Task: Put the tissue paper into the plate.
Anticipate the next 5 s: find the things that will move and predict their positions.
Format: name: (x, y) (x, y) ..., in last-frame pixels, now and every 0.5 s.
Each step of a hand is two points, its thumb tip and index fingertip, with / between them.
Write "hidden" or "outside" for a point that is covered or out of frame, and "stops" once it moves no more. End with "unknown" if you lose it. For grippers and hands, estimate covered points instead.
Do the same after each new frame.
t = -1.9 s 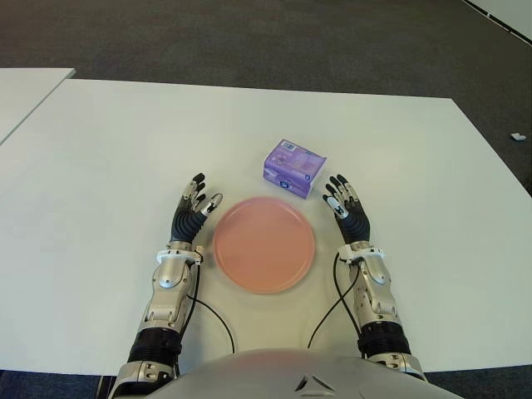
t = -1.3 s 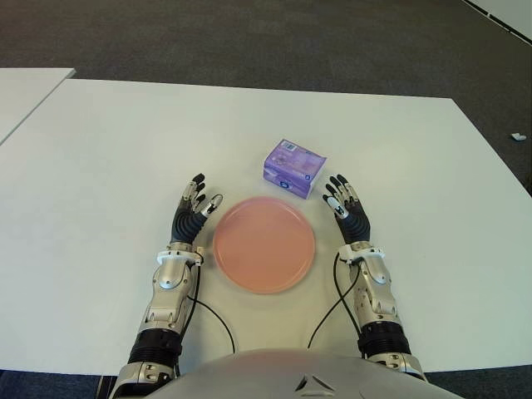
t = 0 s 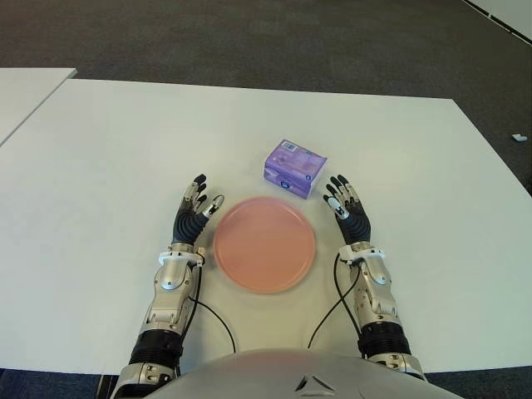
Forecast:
right robot hand: (324, 196)/(339, 175) (328, 208)/(357, 184) (338, 170)/(383, 132) (347, 131)/(410, 80) (318, 129)/(367, 77) (285, 143)/(313, 95) (270, 162)/(284, 117) (269, 174)/(278, 130) (267, 185)/(273, 142) (271, 186)/(276, 144) (277, 180)/(285, 138)

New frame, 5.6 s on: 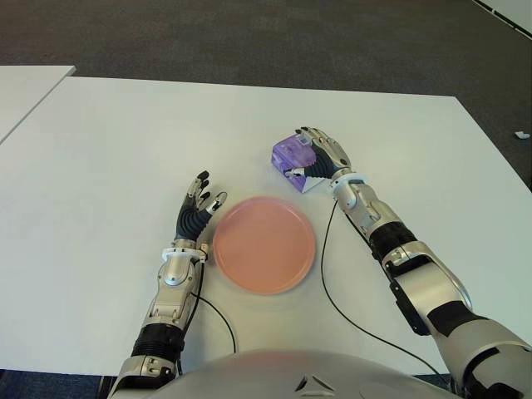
right robot hand: (285, 173)/(296, 131) (288, 170)/(300, 127) (287, 172)/(299, 130) (286, 180)/(297, 139) (286, 180)/(298, 140) (287, 180)/(299, 141) (287, 180)/(300, 142) (286, 184)/(299, 145) (285, 187)/(299, 150) (283, 189)/(297, 153) (281, 189)/(295, 155)

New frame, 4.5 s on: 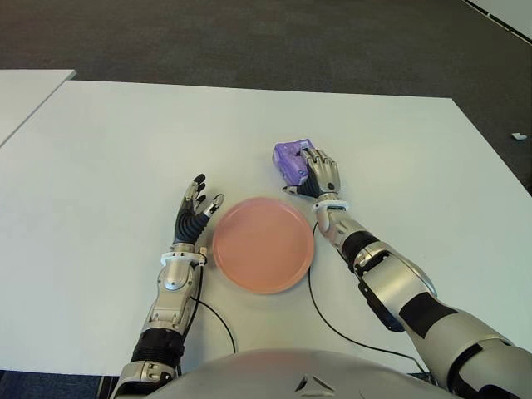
purple tissue pack: (297, 164) (295, 165) (294, 165) (293, 163) (299, 144) (301, 112) (298, 104) (297, 101) (271, 133) (258, 190) (256, 220)
right robot hand: (283, 189)/(297, 153) (281, 189)/(295, 155) (280, 189)/(294, 155) (280, 186)/(295, 154) (284, 166)/(305, 134) (285, 138)/(311, 102) (283, 132)/(308, 94) (282, 132)/(308, 91) (262, 170)/(280, 123) (259, 224)/(263, 177) (262, 254)/(259, 206)

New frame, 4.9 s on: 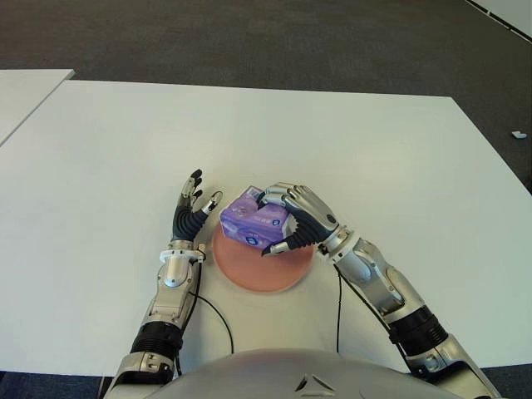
purple tissue pack: (255, 219) (257, 224) (258, 227) (258, 232) (257, 240) (256, 243) stops
right robot hand: (262, 254)/(258, 205) (264, 258)/(260, 211) (264, 262)/(260, 215) (265, 269)/(257, 216) (268, 278)/(250, 214) (267, 272)/(248, 199) (282, 243)/(266, 158) (326, 201)/(318, 122) (371, 175)/(386, 108) (375, 173)/(410, 128) (356, 178)/(391, 148)

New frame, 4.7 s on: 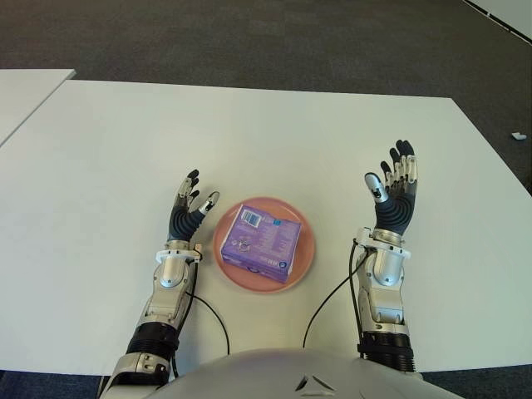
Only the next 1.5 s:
right robot hand: (367, 175)/(406, 141) (348, 180)/(381, 153) (330, 186)/(356, 164) (315, 190)/(336, 173)

